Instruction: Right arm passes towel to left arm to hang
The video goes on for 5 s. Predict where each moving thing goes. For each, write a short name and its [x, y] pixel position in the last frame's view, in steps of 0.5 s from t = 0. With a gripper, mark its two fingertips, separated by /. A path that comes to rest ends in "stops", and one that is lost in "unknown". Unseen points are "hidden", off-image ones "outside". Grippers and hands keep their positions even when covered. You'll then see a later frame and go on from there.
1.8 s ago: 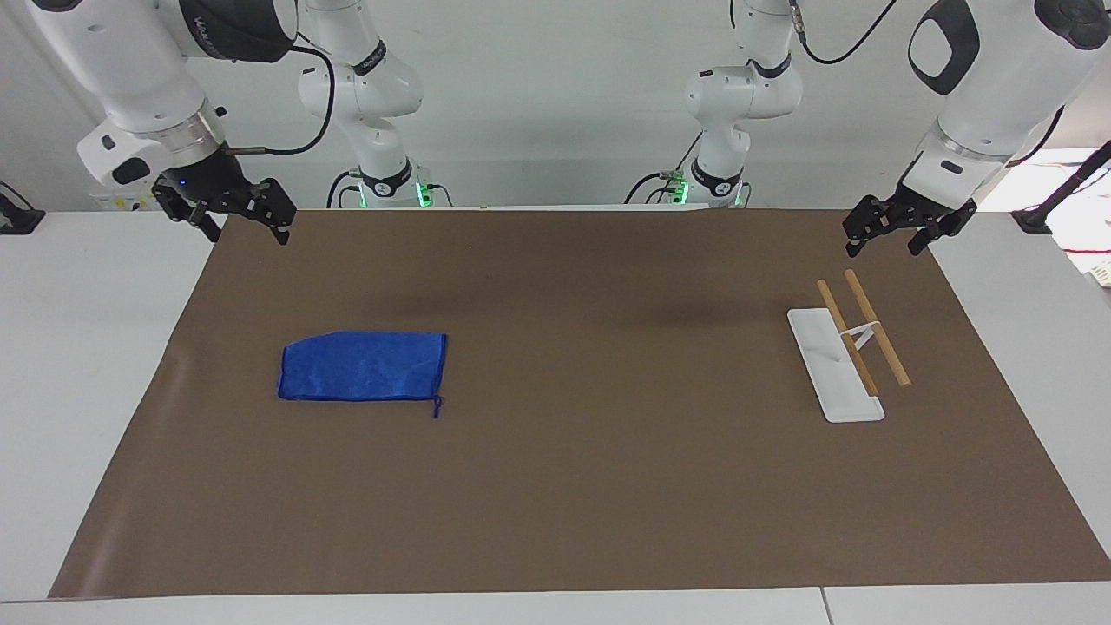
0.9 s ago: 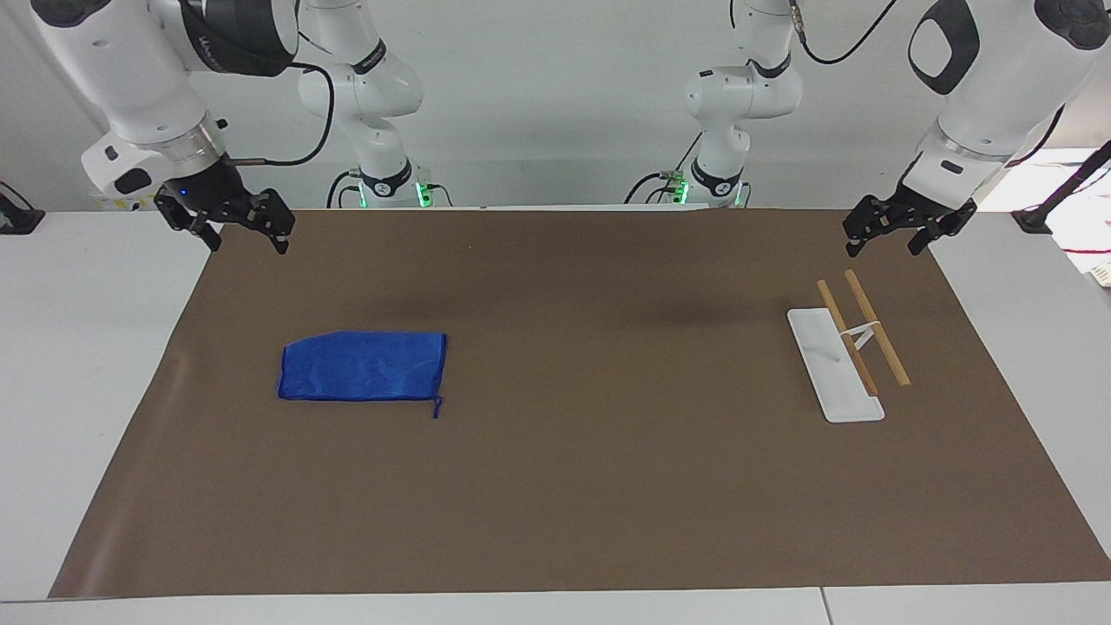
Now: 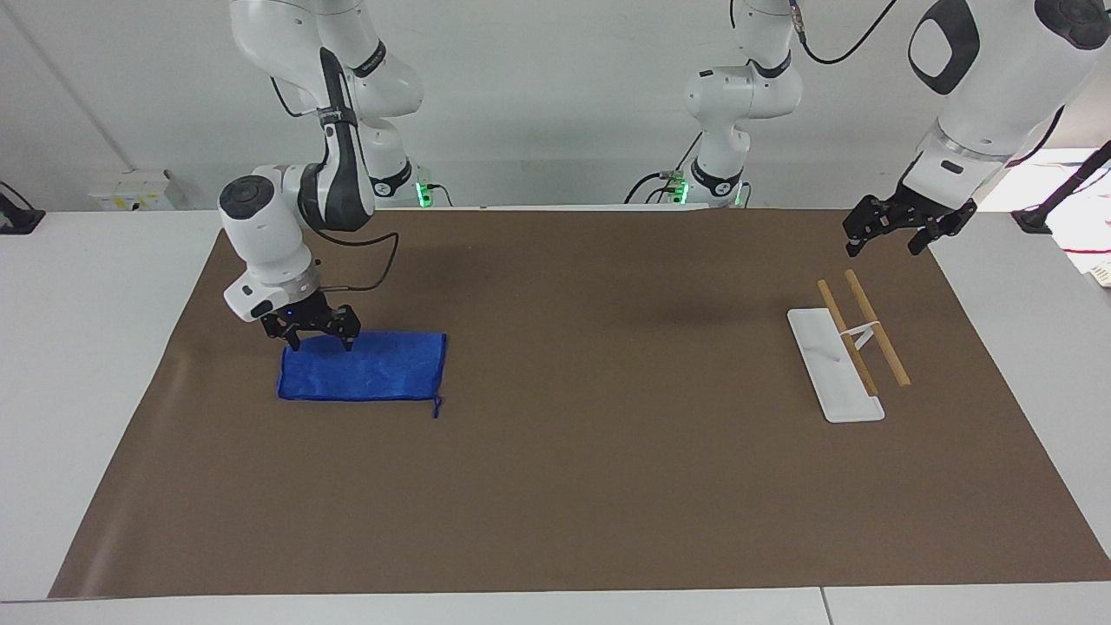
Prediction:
blue towel: [363, 366] [363, 366] [362, 368] [368, 366] [410, 350] [517, 330] [639, 306] [693, 279] [714, 266] [720, 259] [722, 255]
robot's left gripper: [854, 252]/[911, 250] [854, 252]/[911, 250] [854, 252]/[911, 250] [854, 252]/[912, 250] [854, 252]/[912, 250] [854, 252]/[912, 250] [853, 250]/[909, 248] [832, 253]/[882, 247] [795, 284]/[818, 259] [766, 289]/[766, 252] [752, 302]/[745, 268]
robot's right gripper: [299, 351]/[348, 351] [309, 357]/[354, 355] [324, 362]/[348, 361] [335, 355]/[338, 355] [380, 334]/[383, 334] [486, 303]/[489, 303] [632, 277]/[634, 277] [701, 252]/[703, 252] [721, 236]/[723, 236] [723, 233]/[725, 233] [729, 228]/[731, 227]

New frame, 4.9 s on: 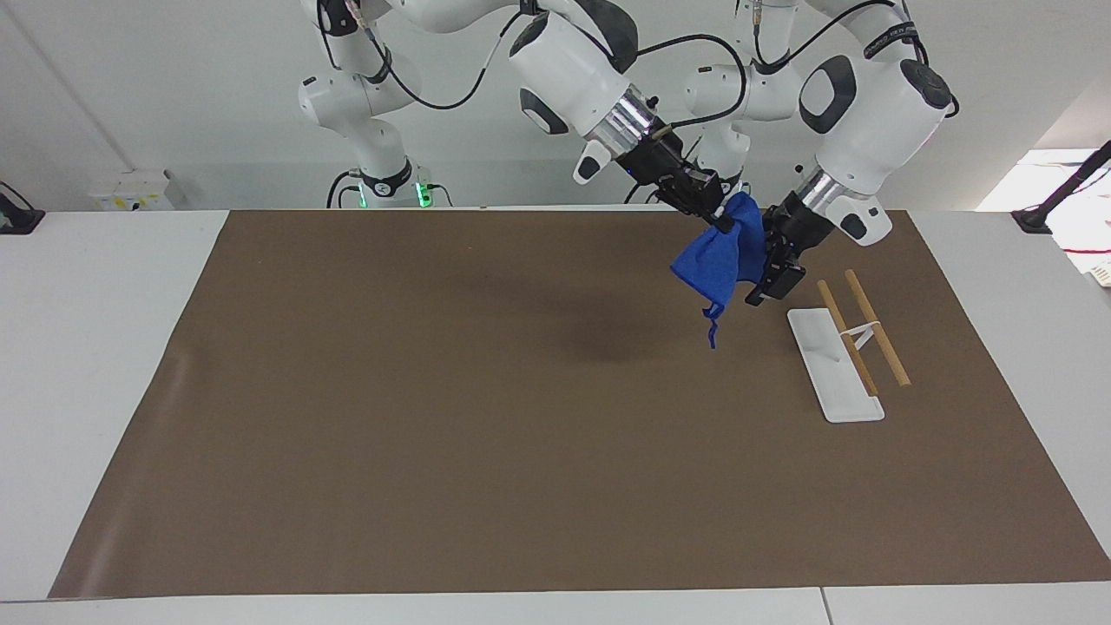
blue towel: [722, 255] [724, 257] [738, 290] [754, 314] [778, 316] [824, 323] [865, 334] [884, 336] [877, 341] [880, 342] [870, 347]
robot's left gripper: [753, 302]/[746, 265] [748, 292]/[747, 288] [756, 293]/[756, 292] [780, 295]/[780, 295] [825, 297]/[825, 296] [866, 310]/[866, 309] [926, 321]/[927, 320] [941, 324]/[942, 323] [936, 330]/[937, 329] [945, 333]/[946, 332] [955, 333]/[956, 331]
robot's right gripper: [729, 228]/[731, 227] [728, 229]/[730, 229] [715, 240]/[726, 240] [634, 296]/[676, 286] [462, 368]/[513, 367] [383, 347]/[440, 351] [301, 304]/[362, 310] [240, 241]/[303, 249] [206, 229]/[268, 237] stops

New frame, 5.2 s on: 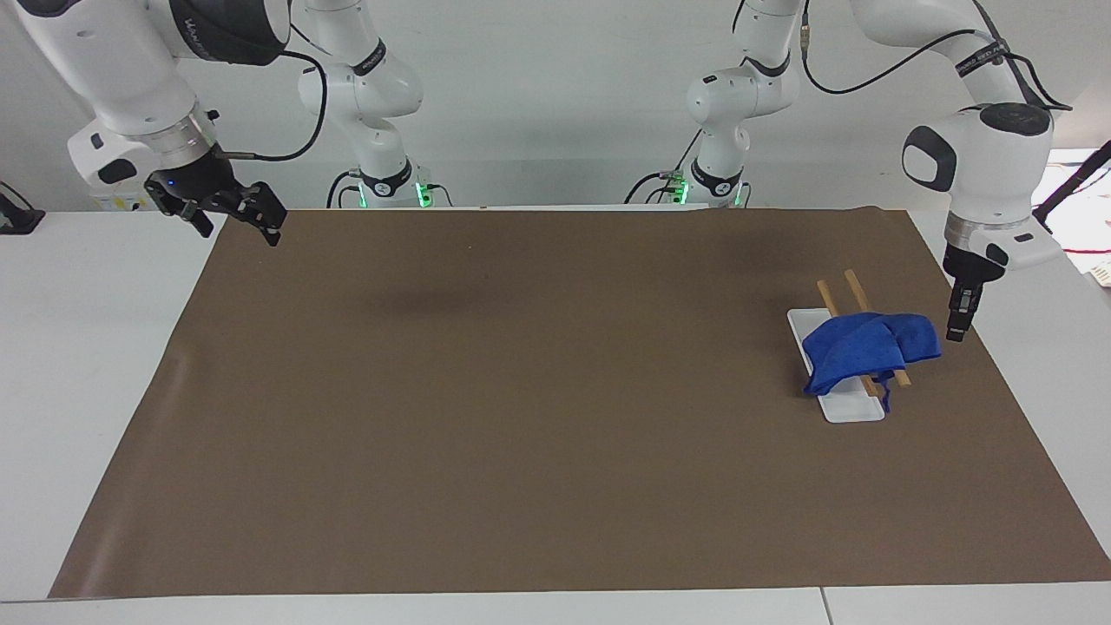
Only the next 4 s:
robot's left gripper: [955, 336]/[957, 329] [966, 340]/[972, 306] [941, 339]/[954, 305] [879, 321]/[918, 300] [835, 287]/[885, 278] [839, 267]/[891, 260] stops

